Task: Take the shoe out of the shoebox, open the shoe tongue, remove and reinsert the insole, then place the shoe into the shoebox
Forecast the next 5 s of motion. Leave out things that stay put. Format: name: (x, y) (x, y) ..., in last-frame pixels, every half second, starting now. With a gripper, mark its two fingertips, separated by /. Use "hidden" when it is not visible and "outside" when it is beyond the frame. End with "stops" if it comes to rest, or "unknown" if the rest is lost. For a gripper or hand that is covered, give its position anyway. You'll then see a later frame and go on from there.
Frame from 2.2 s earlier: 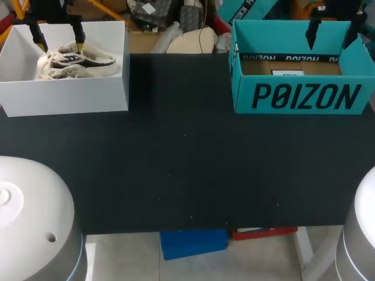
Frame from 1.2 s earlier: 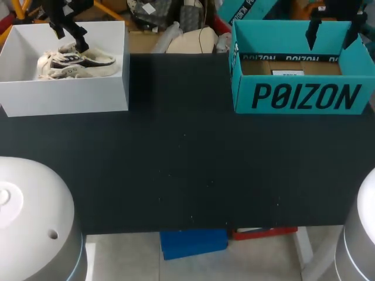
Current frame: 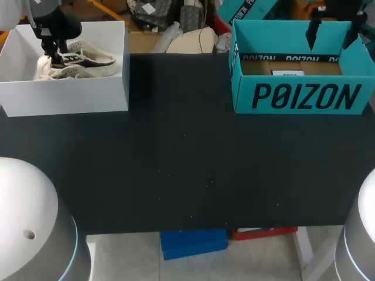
black and white canvas shoe: (76, 80) (76, 80) (76, 79) (76, 74) (78, 49) (87, 35) (128, 62) (161, 97) (173, 130) (177, 145) (178, 149)
robot's left gripper: (66, 53)/(63, 66) (73, 62)/(72, 71) (81, 75)/(80, 82) (84, 79)/(84, 80) (80, 55)/(80, 56) (94, 15)/(94, 16) (139, 26)/(138, 27) (175, 96)/(175, 97) (184, 123)/(184, 124) (186, 139)/(186, 140) (196, 129)/(193, 141)

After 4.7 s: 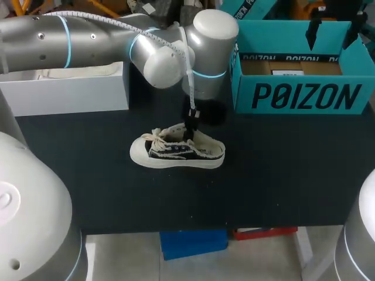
robot's left gripper: (188, 139)/(188, 143) (197, 116)/(191, 135) (161, 98)/(154, 121) (128, 104)/(118, 128) (124, 105)/(115, 130) stops
robot's right gripper: (311, 49)/(341, 48) (311, 49)/(341, 48) (311, 49)/(341, 48) (311, 49)/(341, 48) (311, 49)/(341, 48) (302, 47)/(331, 45) (256, 79)/(280, 67) (239, 94)/(251, 74) (231, 111)/(229, 84) (236, 113)/(228, 86) (227, 129)/(221, 102)

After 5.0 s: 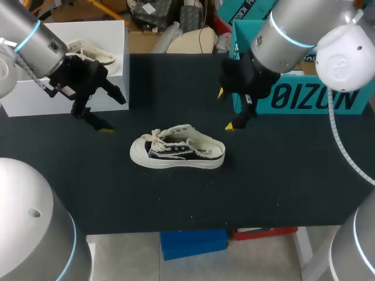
robot's left gripper: (124, 105)/(114, 130) (124, 105)/(115, 130) (124, 105)/(115, 130) (124, 105)/(115, 130) (124, 105)/(115, 130) (124, 105)/(115, 130) (124, 105)/(115, 130) (124, 105)/(115, 130) (124, 105)/(115, 130) (128, 106)/(121, 130) (140, 110)/(139, 130)
robot's right gripper: (227, 129)/(221, 102) (222, 133)/(218, 107) (213, 140)/(212, 114) (212, 152)/(212, 127) (208, 158)/(208, 134) (206, 161)/(208, 139) (206, 166)/(208, 143) (204, 168)/(207, 146) stops

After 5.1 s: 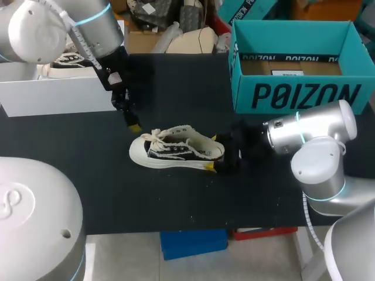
robot's left gripper: (141, 110)/(140, 130) (143, 108)/(148, 126) (141, 109)/(160, 121) (141, 111)/(169, 117) (154, 118)/(185, 123) (166, 128)/(195, 137) (170, 135)/(196, 147) (167, 137)/(188, 149) (178, 141)/(180, 143) (179, 134)/(180, 135) (157, 132)/(158, 132)

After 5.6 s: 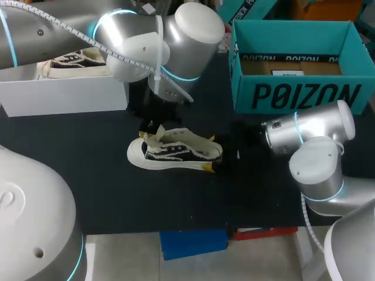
robot's left gripper: (143, 135)/(143, 135) (124, 137)/(141, 141) (110, 141)/(140, 147) (119, 129)/(148, 137) (150, 119)/(161, 125) (175, 118)/(175, 118) (177, 119)/(177, 119) (183, 119)/(183, 119) (179, 125)/(179, 125) (183, 129)/(183, 129) (185, 136)/(185, 136)

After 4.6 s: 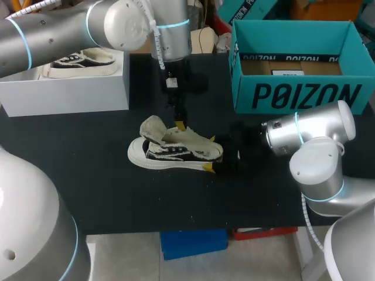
robot's left gripper: (184, 129)/(184, 129) (186, 138)/(186, 138) (186, 146)/(186, 146) (184, 149)/(184, 149) (184, 156)/(184, 156) (185, 163)/(185, 163) (187, 163)/(187, 163) (187, 163)/(186, 166) (186, 160)/(186, 164) (182, 156)/(181, 164) (181, 155)/(180, 162)

